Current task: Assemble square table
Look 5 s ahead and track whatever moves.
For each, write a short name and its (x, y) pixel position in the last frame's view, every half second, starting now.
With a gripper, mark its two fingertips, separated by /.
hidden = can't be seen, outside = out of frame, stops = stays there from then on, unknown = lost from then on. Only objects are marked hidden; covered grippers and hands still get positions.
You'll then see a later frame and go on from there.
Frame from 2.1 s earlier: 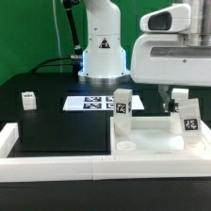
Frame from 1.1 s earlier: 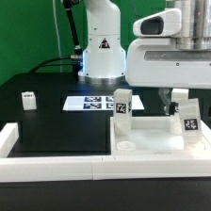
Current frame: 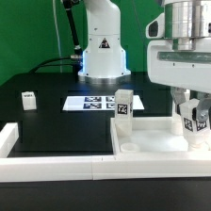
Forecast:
white table leg: (194, 123) (198, 123) (202, 123) (202, 123) (202, 123) (202, 123) (203, 123) (199, 124) (196, 124) stops
gripper: (186, 115)/(197, 118) (199, 112)/(204, 116) (195, 112)/(205, 119) (187, 111)/outside (189, 109)/outside (192, 113)/outside (200, 115)/outside (198, 115)/outside (196, 115)/(203, 120) (191, 114)/outside (182, 114)/outside

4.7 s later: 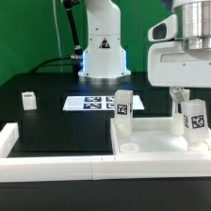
white table leg: (196, 124) (196, 124) (195, 123) (194, 123) (196, 124) (198, 125) (199, 126) (199, 126) (199, 126) (200, 126) (201, 126)
gripper: (186, 113)/outside (172, 115)/outside (177, 116)/(206, 117) (183, 117)/(200, 118) (185, 121)/(195, 125) (192, 120)/(192, 125) (192, 118)/(198, 125) (190, 116)/outside (183, 118)/outside (194, 119)/(209, 123) (200, 119)/(204, 124)

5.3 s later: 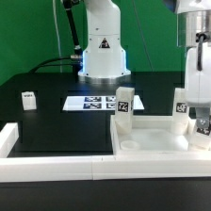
gripper: (207, 120)/(205, 125) (198, 119)/(209, 127) (190, 119)/outside (191, 120)/outside (198, 119)/(207, 124) (207, 123)/(206, 127) (202, 121)/outside (191, 120)/outside (189, 120)/outside (195, 121)/(208, 125) (203, 123)/(203, 126)

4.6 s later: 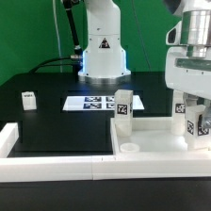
gripper: (195, 121)/(205, 125) (204, 123)/(203, 126) (203, 122)/(204, 128) (189, 122)/outside (184, 122)/outside (188, 123)/(203, 126) (190, 120)/(191, 123) (189, 120)/(185, 124) (193, 114)/(209, 122) (178, 118)/outside (184, 121)/(208, 123)

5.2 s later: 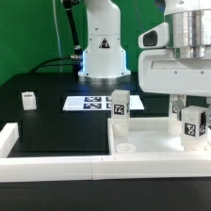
white table leg: (194, 129) (196, 128) (190, 128) (183, 128) stops
white square tabletop: (158, 139) (159, 138) (155, 136) (150, 136) stops
gripper: (188, 121)/(204, 123) (194, 119)/(203, 123) (195, 121)/(193, 126) (189, 121)/(183, 127) (175, 87)/(168, 92) (166, 77)/(159, 80) (140, 72)/(136, 73) (117, 70)/(121, 68) (90, 73)/(110, 70) (58, 73)/(84, 70) (51, 72)/(82, 70)

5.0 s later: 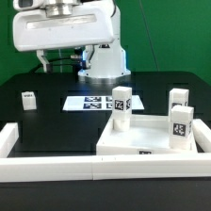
gripper: (51, 72)/(82, 70) (26, 67)/(55, 65) (26, 67)/(55, 66) (14, 86)/(44, 84) (24, 93)/(53, 89) (13, 98)/(40, 94) (13, 99)/(40, 95) (13, 99)/(39, 96) (17, 99)/(42, 97) (17, 99)/(42, 98) (24, 99)/(35, 98)

